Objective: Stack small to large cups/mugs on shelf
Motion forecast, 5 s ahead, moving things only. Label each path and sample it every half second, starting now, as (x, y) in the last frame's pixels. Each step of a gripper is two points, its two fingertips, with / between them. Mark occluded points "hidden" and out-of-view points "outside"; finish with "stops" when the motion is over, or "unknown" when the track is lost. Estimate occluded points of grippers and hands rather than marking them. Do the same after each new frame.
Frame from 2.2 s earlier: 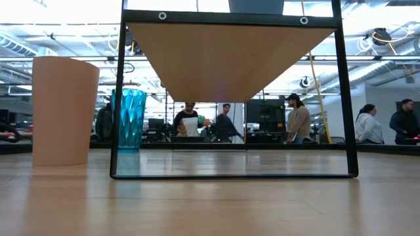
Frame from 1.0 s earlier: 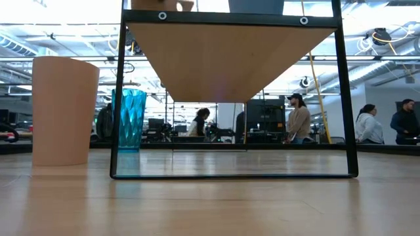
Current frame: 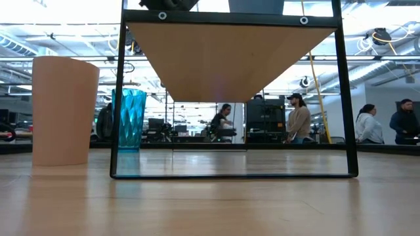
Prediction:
black gripper: (156, 49)/(180, 49) (157, 56)/(182, 56) (156, 56)/(178, 56) (159, 53)/(176, 53) (162, 51)/(173, 51) (164, 48)/(171, 48) (167, 39)/(173, 39) outside outside outside outside

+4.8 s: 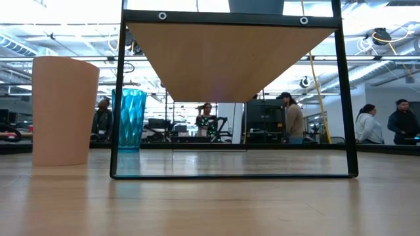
pink cup: (64, 111) (64, 111) (64, 111) (64, 111) (64, 111) (64, 111) (63, 103) (61, 91) (72, 71) (103, 39) (133, 6)
black gripper: outside outside outside outside (25, 31)/(62, 41) (16, 48)/(55, 56) (15, 57)/(47, 62) (23, 52)/(39, 55) (28, 49)/(34, 50) outside outside

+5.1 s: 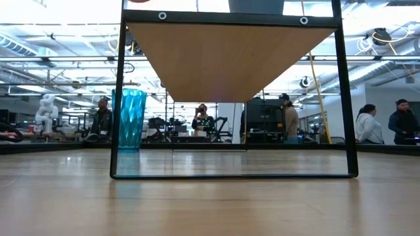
pink cup: (139, 0) hidden (180, 1) (163, 3) (157, 4) (165, 6) (174, 12) (182, 20) (186, 26) stops
black gripper: outside outside outside outside outside outside (159, 10)/(163, 10) (166, 15)/(171, 14) (169, 16)/(175, 16) outside outside

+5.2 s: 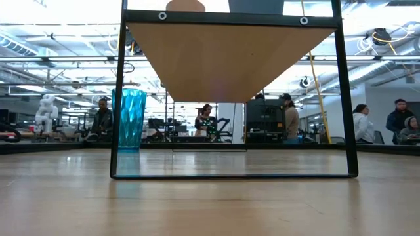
black gripper: outside outside outside (130, 26)/(140, 28) (130, 41)/(141, 41) (127, 57)/(137, 57) (123, 67)/(131, 67) (121, 74)/(129, 74) (124, 76)/(132, 77) (122, 88)/(130, 89) (122, 95)/(127, 96)

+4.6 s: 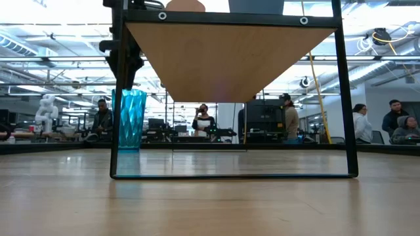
translucent blue tumbler: (129, 120) (129, 120) (118, 107) (109, 88) (106, 44) (90, 3) hidden hidden hidden hidden (204, 0)
black gripper: (121, 91)/(129, 92) (123, 96)/(127, 96) (110, 81)/(114, 81) (99, 59)/(103, 58) (92, 20)/(96, 18) outside outside outside outside outside outside

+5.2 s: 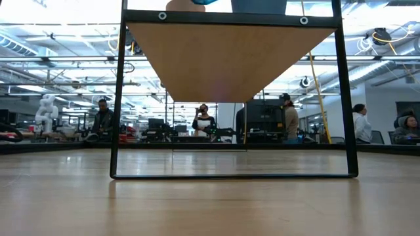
translucent blue tumbler: (204, 0) hidden hidden hidden (186, 3) (184, 3) (175, 3) (172, 3) (176, 3) (177, 3) (182, 3)

